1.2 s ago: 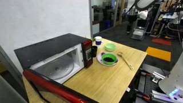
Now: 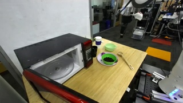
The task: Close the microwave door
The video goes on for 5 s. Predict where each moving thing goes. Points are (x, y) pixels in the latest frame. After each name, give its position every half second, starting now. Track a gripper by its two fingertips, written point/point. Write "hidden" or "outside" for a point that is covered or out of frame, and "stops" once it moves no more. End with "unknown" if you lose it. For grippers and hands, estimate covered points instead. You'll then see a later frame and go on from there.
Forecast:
red microwave door: (61, 96) (61, 96) (61, 96) (61, 96) (61, 96) (61, 96) (61, 96) (61, 96) (61, 95) (62, 91) (64, 81)
black robot gripper: (121, 37)/(124, 34) (111, 43)/(115, 41) (97, 47)/(104, 45) (79, 56)/(90, 56) (60, 66)/(73, 65) (45, 84)/(53, 83) (41, 100)/(44, 101) (47, 102)/(50, 102) (54, 102)/(57, 102) (65, 98)/(68, 98) (81, 89)/(83, 88)

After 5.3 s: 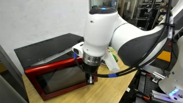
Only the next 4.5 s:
red microwave door: (65, 76) (64, 74) (61, 72) (61, 71) (60, 70) stops
black robot gripper: (90, 84)/(91, 82) (86, 70)/(88, 69) (83, 67)/(84, 65) (80, 65)/(81, 64) (77, 64)/(78, 62) (74, 63)/(75, 61) (74, 64)/(75, 63) (77, 66)/(78, 65) (91, 57)/(92, 56) (106, 46)/(107, 45)

